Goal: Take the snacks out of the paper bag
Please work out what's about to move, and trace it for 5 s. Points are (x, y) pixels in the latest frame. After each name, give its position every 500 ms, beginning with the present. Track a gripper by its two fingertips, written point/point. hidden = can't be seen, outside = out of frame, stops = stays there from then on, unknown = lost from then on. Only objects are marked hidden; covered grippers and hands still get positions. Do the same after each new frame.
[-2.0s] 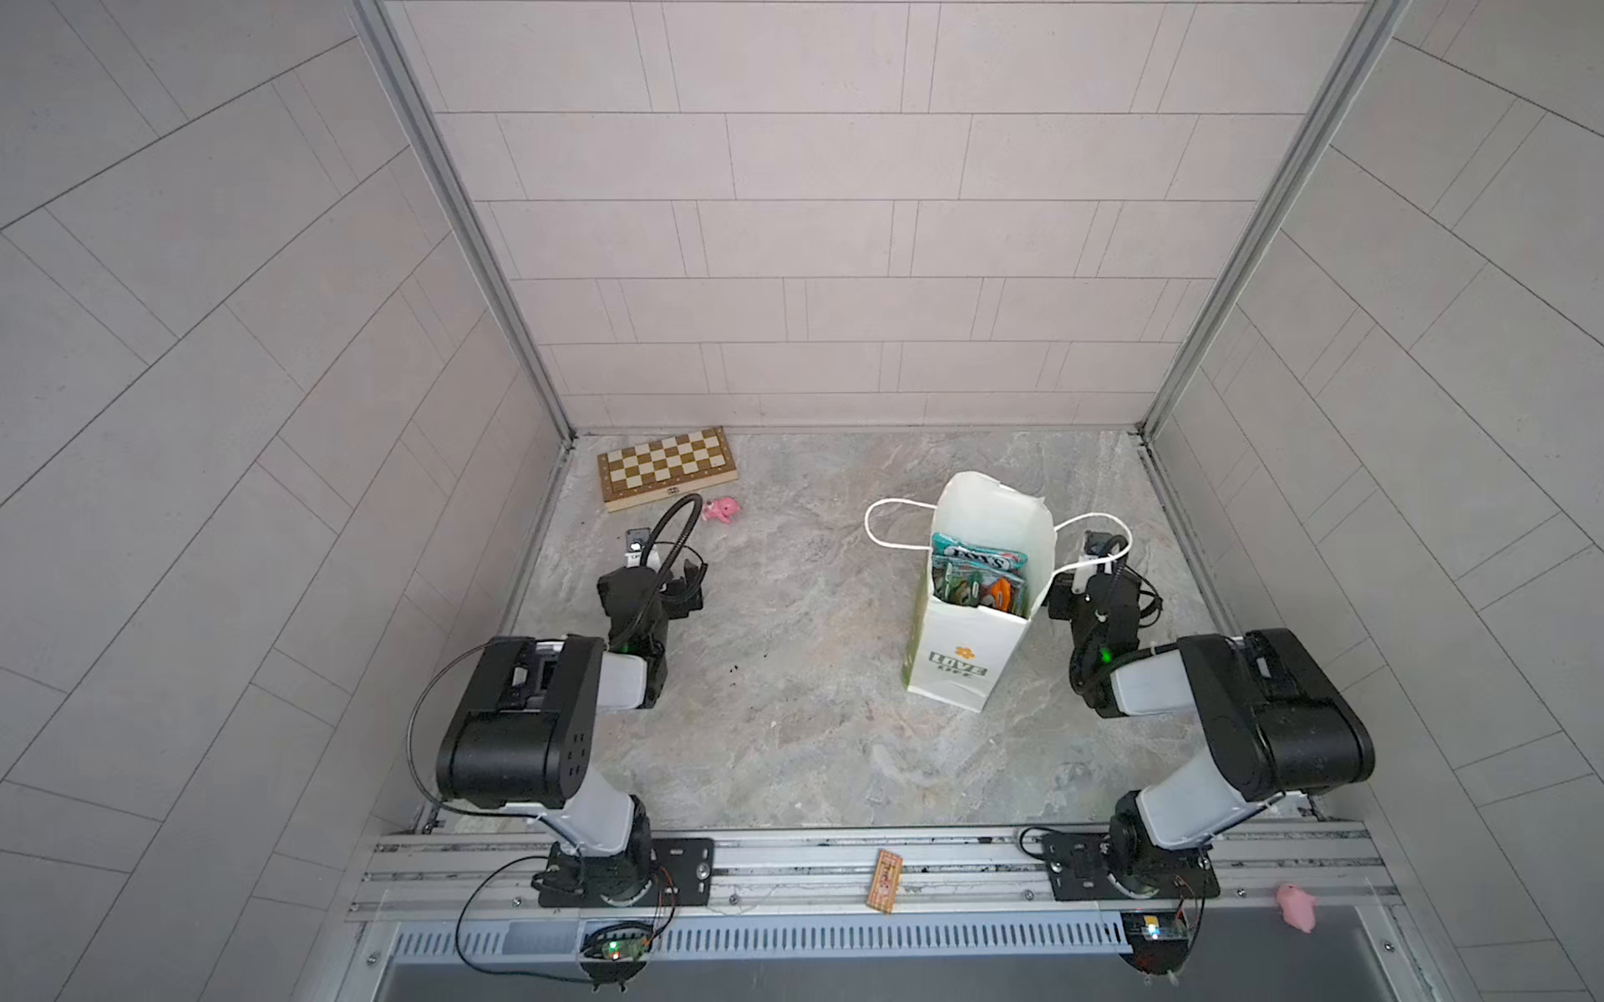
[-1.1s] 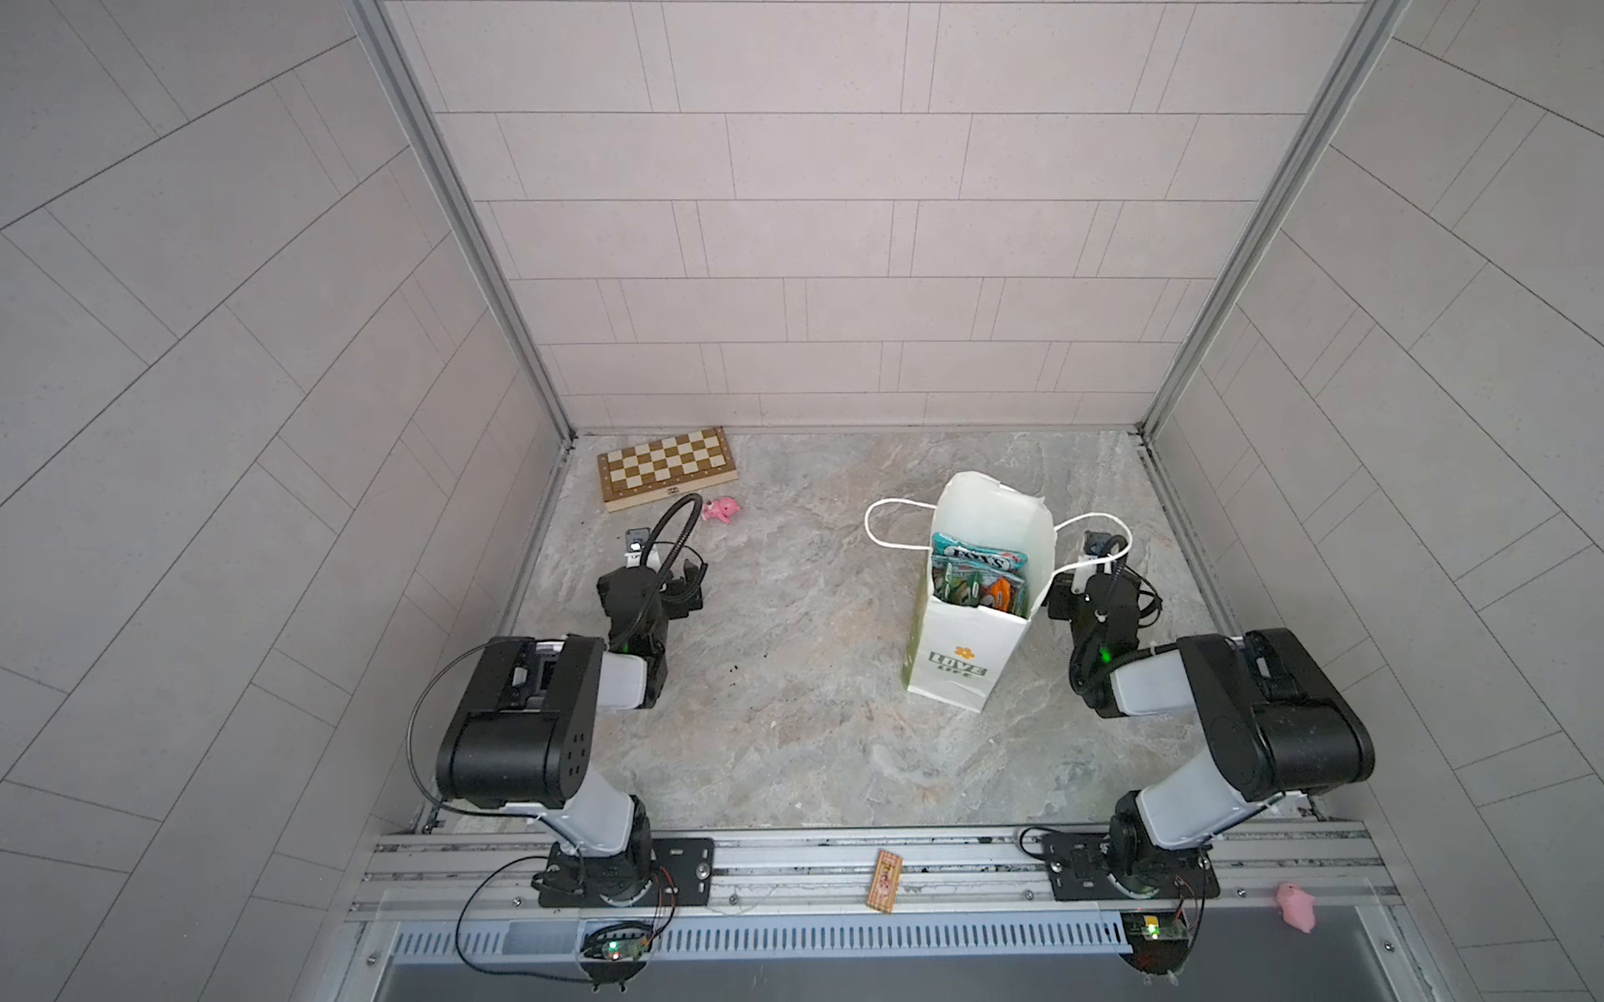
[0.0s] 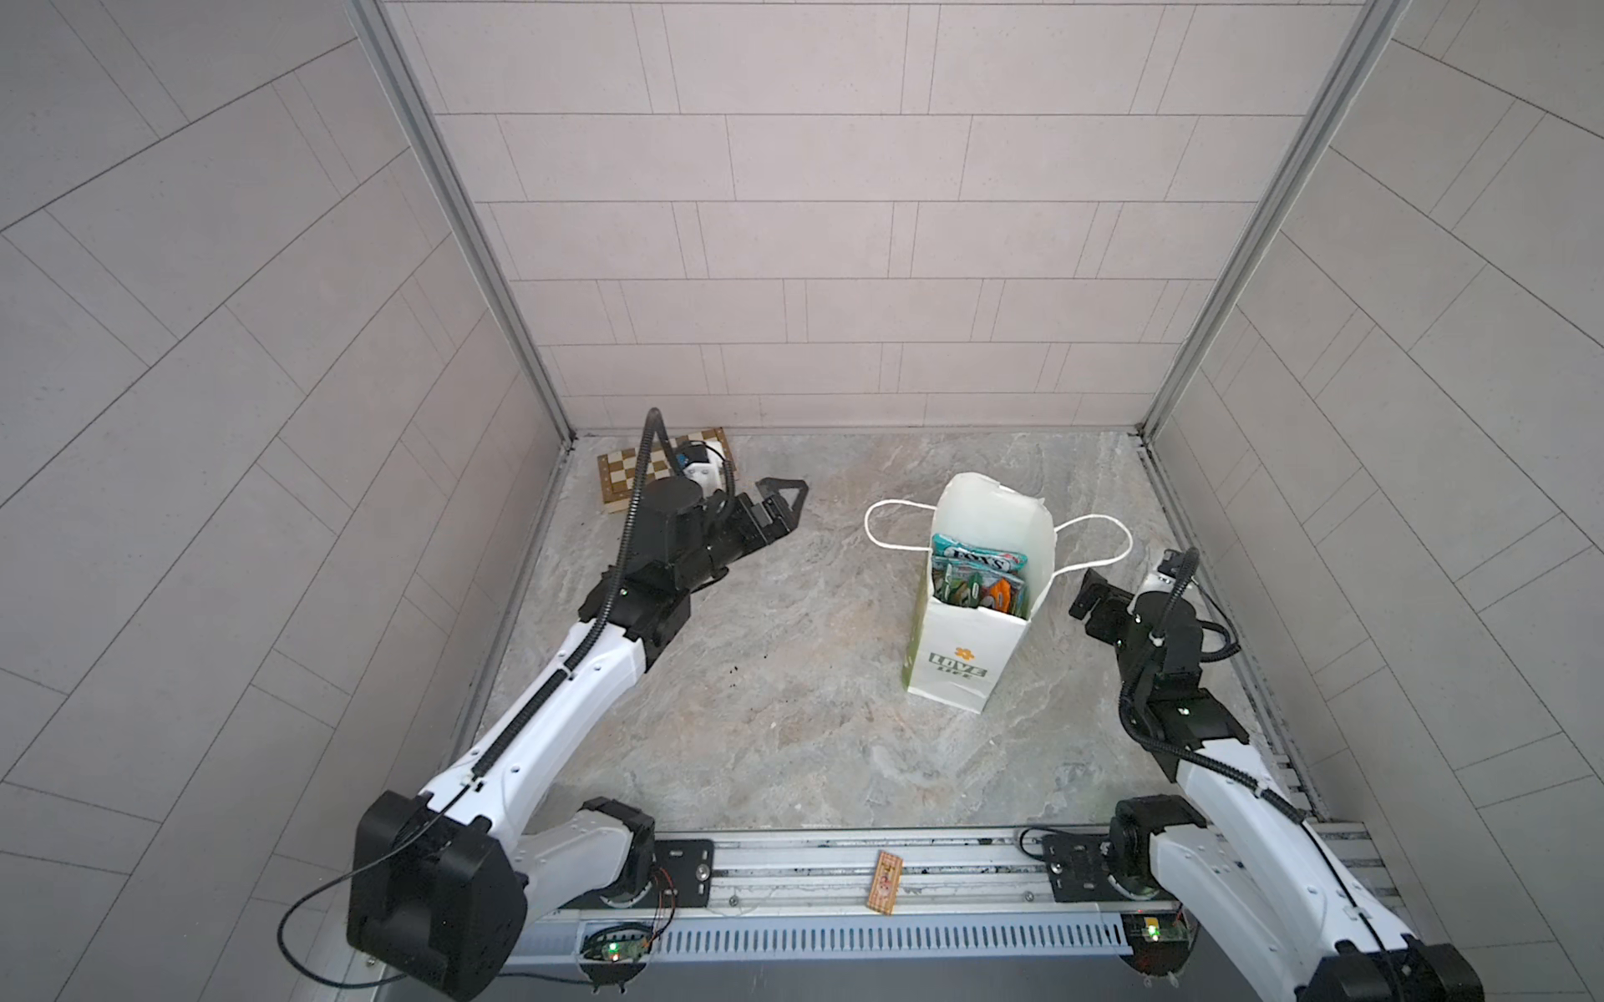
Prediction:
white paper bag: (977, 594) (977, 594) (977, 594) (977, 594) (952, 587) (892, 561) (844, 533) (821, 516) (831, 521) (843, 537) (847, 552)
teal candy packet: (977, 576) (977, 576) (977, 576) (977, 576) (950, 566) (900, 542) (860, 514) (839, 495) (850, 505) (864, 521) (869, 534)
green snack packet: (965, 589) (965, 589) (965, 589) (965, 589) (944, 580) (884, 556) (837, 525) (808, 505) (811, 515) (818, 536) (828, 549)
orange snack packet: (998, 596) (998, 596) (998, 596) (998, 596) (972, 586) (913, 565) (885, 551) hidden (835, 539) (838, 556) (842, 569)
left gripper: (764, 481)/(807, 486) (857, 486)/(902, 498) (898, 495)/(914, 504) (912, 498)/(917, 506) (885, 478)/(890, 485) (855, 448)/(859, 456) (832, 431)/(835, 441) (829, 431)/(831, 441) (840, 449)/(843, 459) (861, 468)/(863, 478) (877, 486)/(878, 496)
right gripper: (1075, 591)/(1090, 569) (1055, 596)/(1063, 574) (1049, 598)/(1057, 577) (1045, 599)/(1053, 579) (1012, 622)/(1019, 593) (931, 623)/(932, 604) (868, 596)/(866, 579) (857, 580)/(855, 562) (918, 597)/(917, 578) (939, 594)/(940, 573) (900, 589)/(898, 571)

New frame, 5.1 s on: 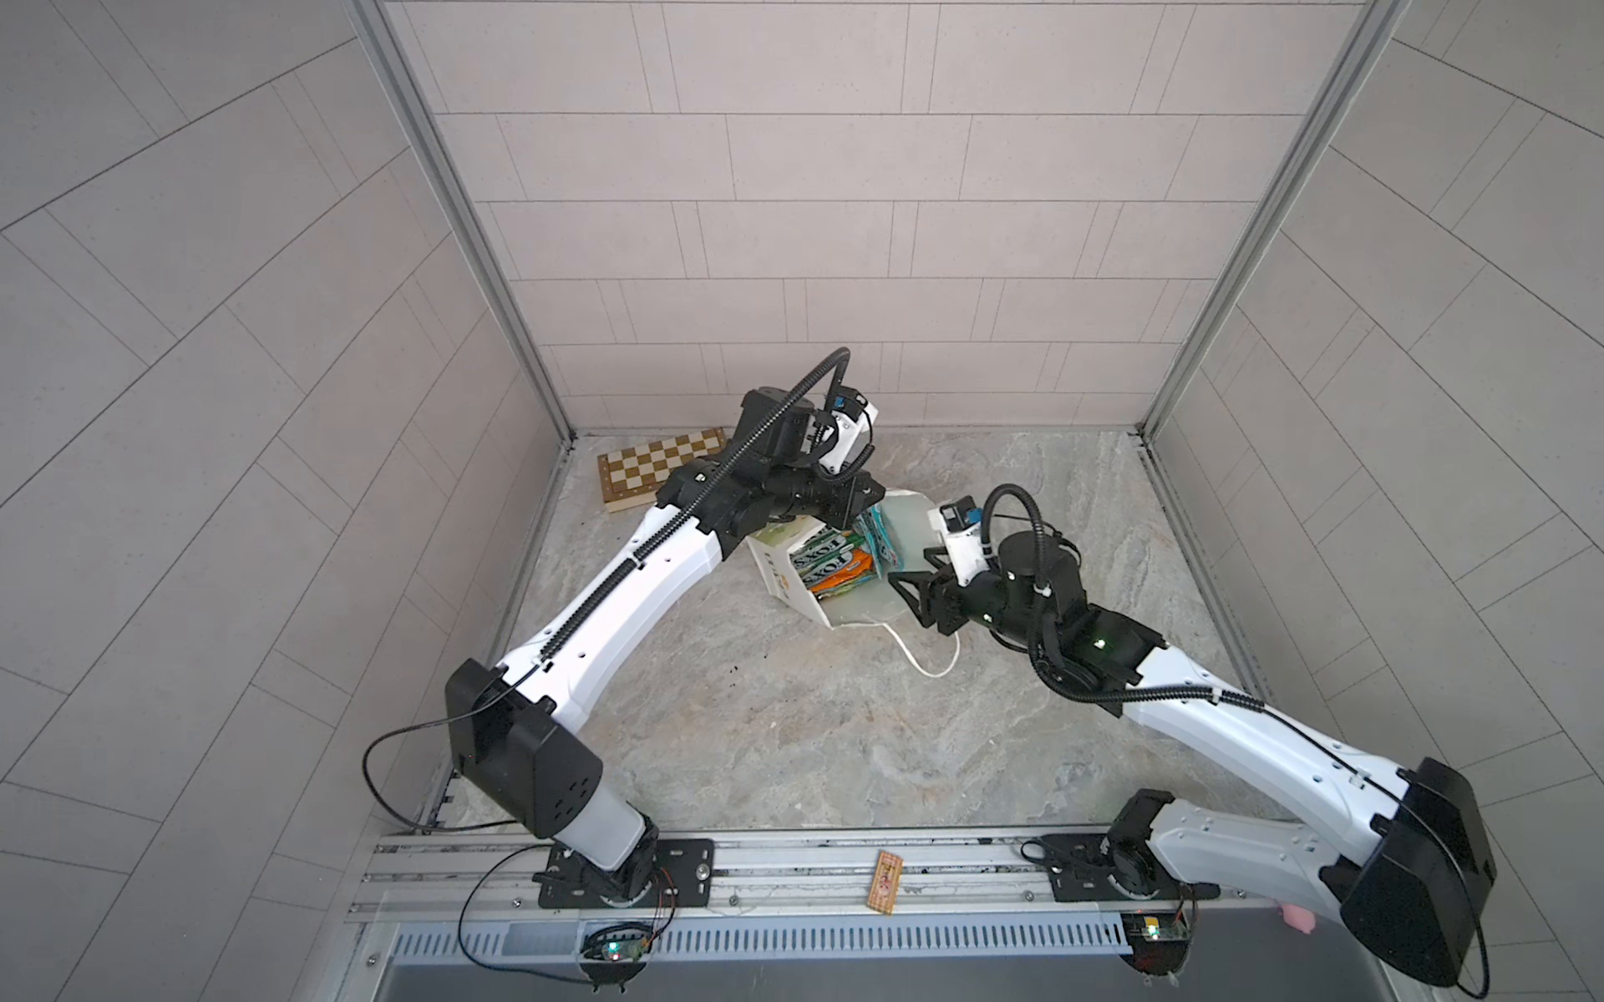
teal candy packet: (870, 536) (868, 536) (869, 540) (868, 537) (866, 536) (863, 536) (861, 536) (861, 536) (875, 531) (897, 520) (921, 505)
right gripper: (895, 589)/(892, 571) (874, 597)/(878, 577) (890, 587)/(891, 563) (869, 590)/(871, 563) (858, 581)/(864, 556) (855, 567)/(867, 546) (852, 560)/(862, 545) (855, 555)/(860, 547) (883, 556)/(888, 548) (917, 543)/(922, 535) (955, 522)/(960, 515)

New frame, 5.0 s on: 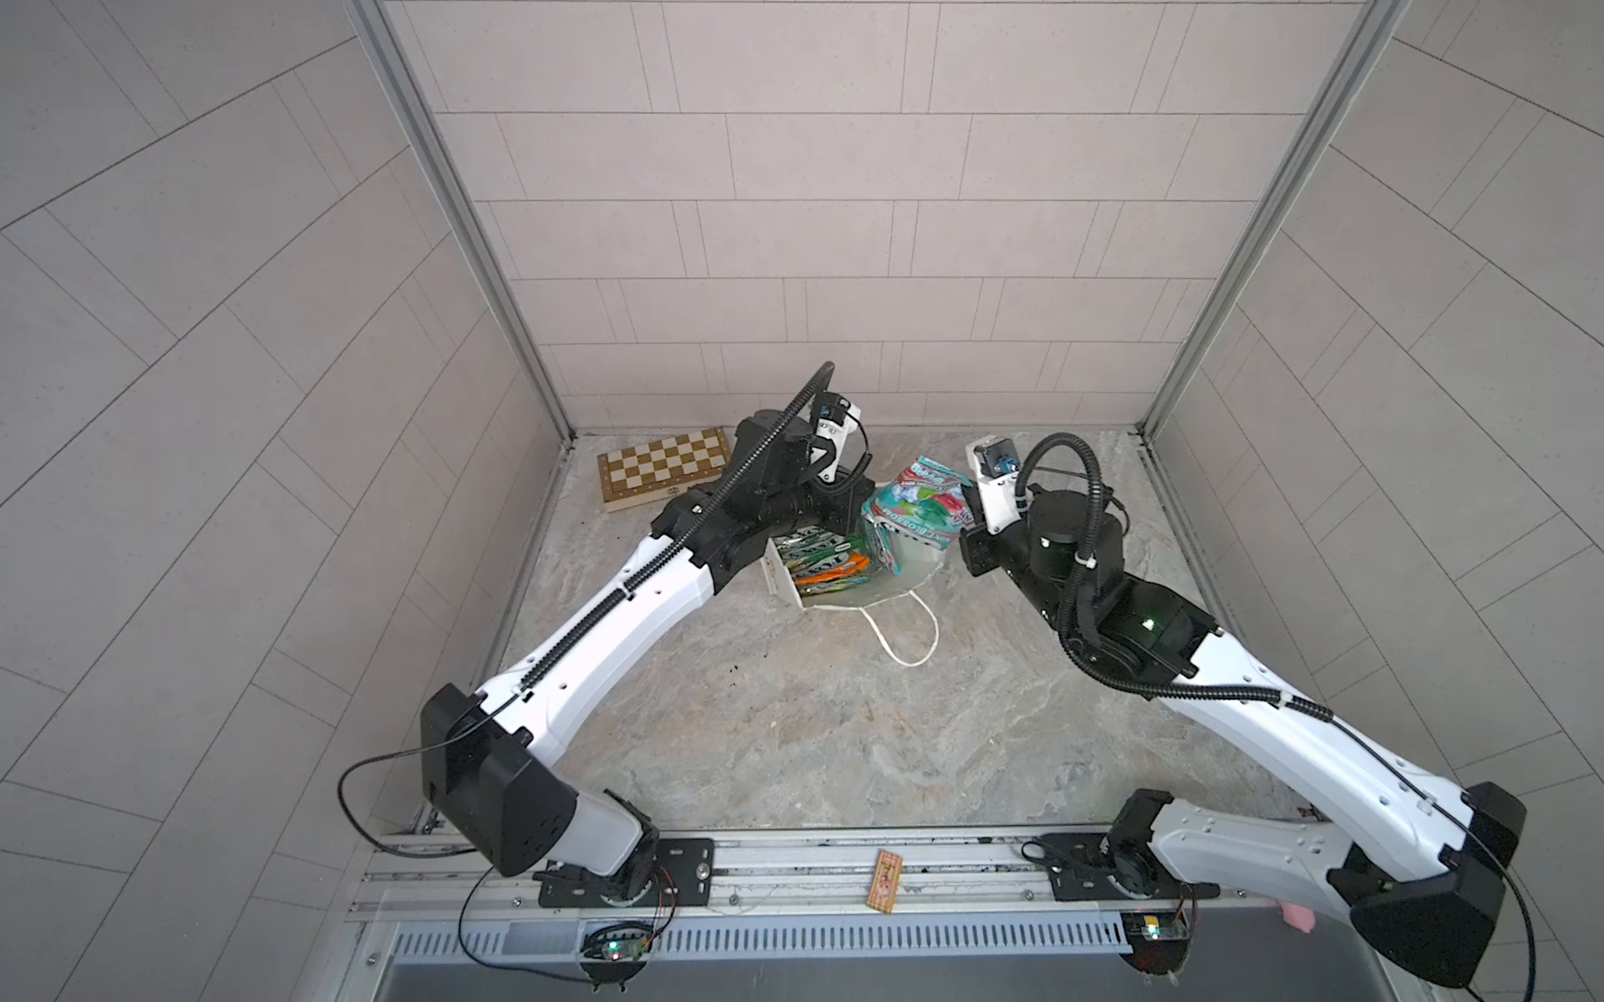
teal candy packet: (922, 504) (1005, 481) (1007, 514) (969, 515) stops
right gripper: (957, 521)/(962, 514) (1033, 511)/(1038, 504) (1027, 519)/(1030, 511) (989, 515)/(991, 508) (993, 504)/(995, 496) (1001, 503)/(1003, 488) (1002, 509)/(1001, 491) (919, 545)/(914, 527) (871, 568)/(868, 548) stops

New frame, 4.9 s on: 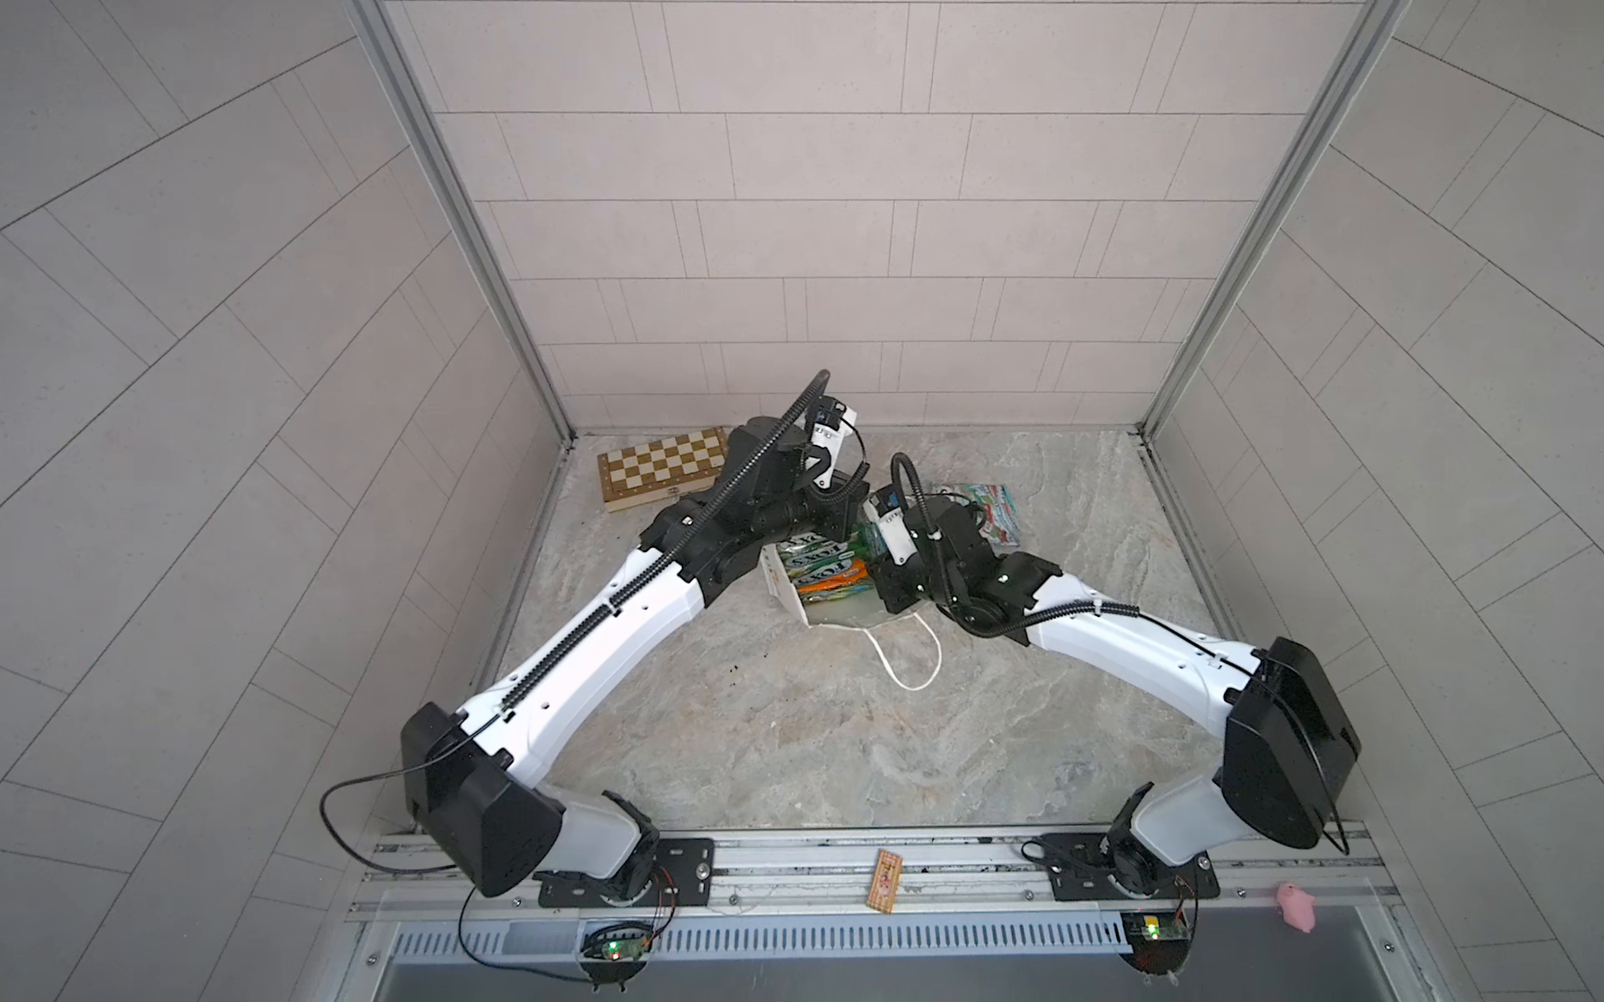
teal candy packet: (862, 536) (862, 538) (862, 540) (861, 541) (860, 540) (858, 539) (867, 539) (880, 525) (898, 513) (951, 483) (1015, 473)
right gripper: (862, 574)/(870, 549) (856, 578)/(866, 553) (853, 567)/(865, 545) (852, 559)/(863, 541) (851, 554)/(859, 541) (850, 550)/(856, 541) (863, 552)/(868, 545) (885, 550)/(890, 542) (912, 531)/(917, 521) (972, 499)/(977, 489) (1032, 488)/(1037, 479)

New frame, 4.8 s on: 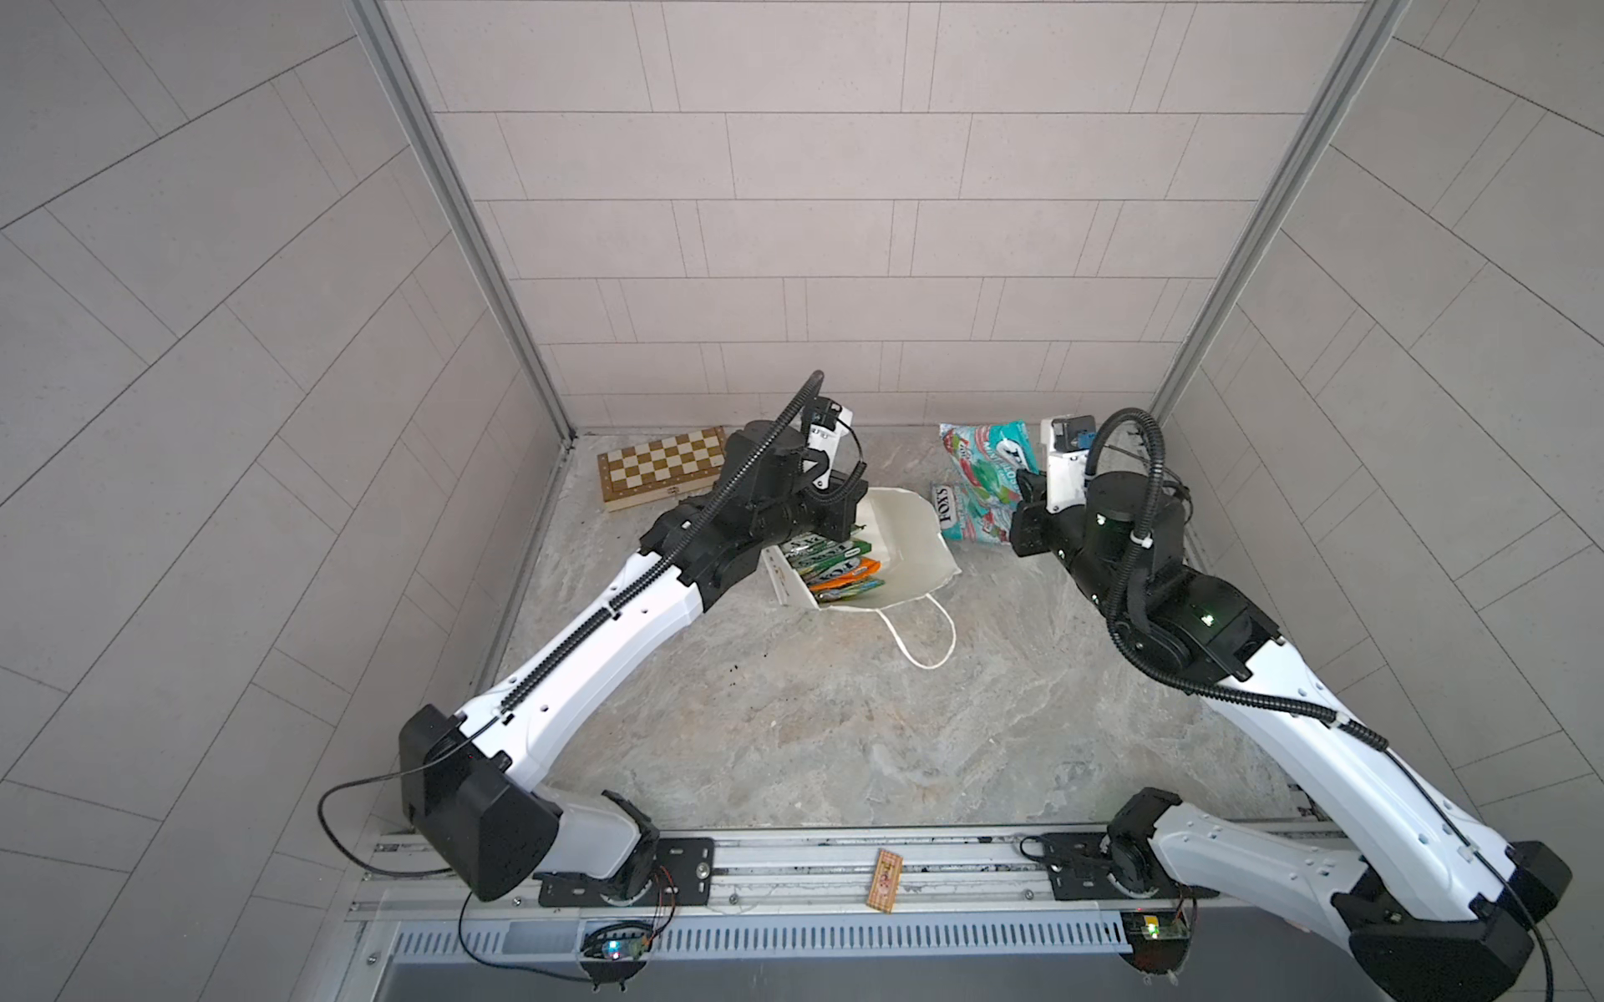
white paper bag: (855, 549) (855, 549) (855, 549) (855, 549) (855, 549) (856, 552) (860, 559) (865, 574) (858, 583) stops
teal candy packet: (990, 463) (1053, 488) (1057, 493) (1050, 496) (1052, 503) (1063, 515) stops
left gripper: (865, 483)/(865, 493) (865, 483)/(865, 493) (865, 483)/(865, 493) (865, 483)/(865, 493) (865, 483)/(865, 493) (868, 485)/(868, 495) (875, 488)/(875, 498) (890, 496)/(890, 506) (907, 502)/(908, 511) stops
right gripper: (1015, 481)/(1020, 471) (1057, 500)/(1062, 492) (1058, 497)/(1063, 488) (1055, 489)/(1060, 479) (1060, 489)/(1065, 474) (1064, 498)/(1072, 476) (1035, 544)/(1045, 524) (947, 621)/(957, 596) (933, 591)/(940, 566) (934, 565)/(940, 543) (941, 556)/(950, 542)

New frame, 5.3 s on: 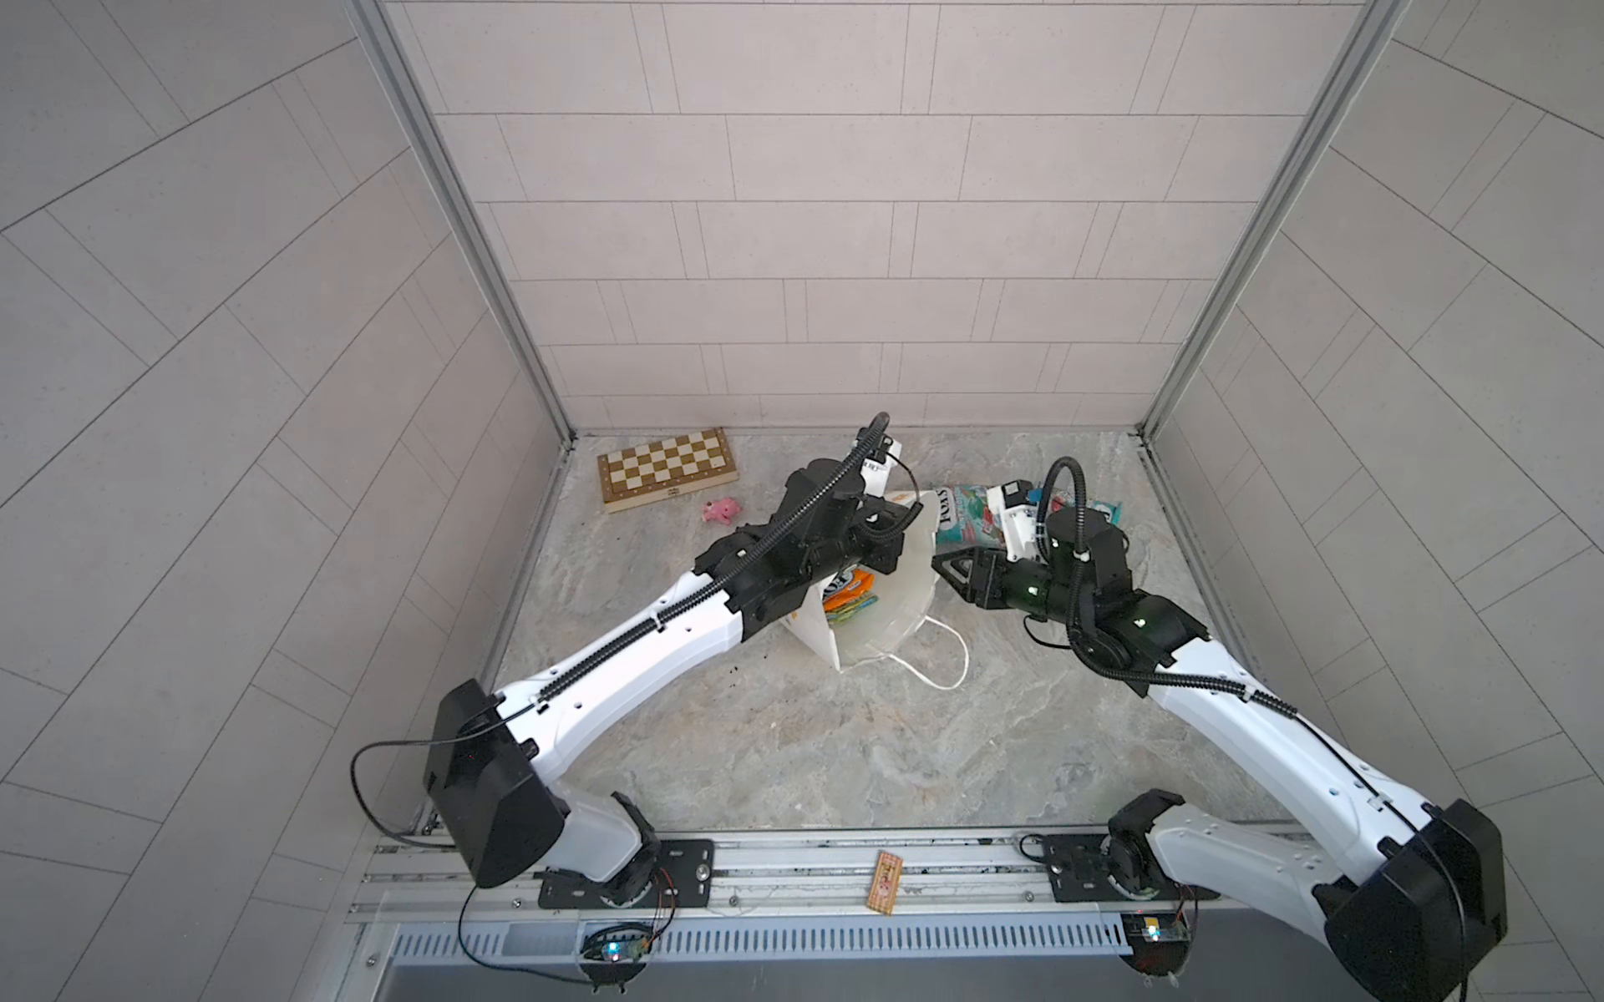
green snack packet: (845, 581) (843, 577) (848, 580) (852, 574) (850, 576) (851, 577) (852, 579) hidden (860, 576) (878, 569) (895, 561)
right gripper: (932, 564)/(942, 554) (869, 602)/(879, 591) (868, 594)/(878, 578) (867, 584)/(878, 564) (842, 584)/(855, 564) (845, 577)/(855, 557) (845, 571)/(853, 554) (845, 565)/(850, 556) (859, 562)/(864, 554) (888, 555)/(893, 546) (905, 549)/(910, 539)

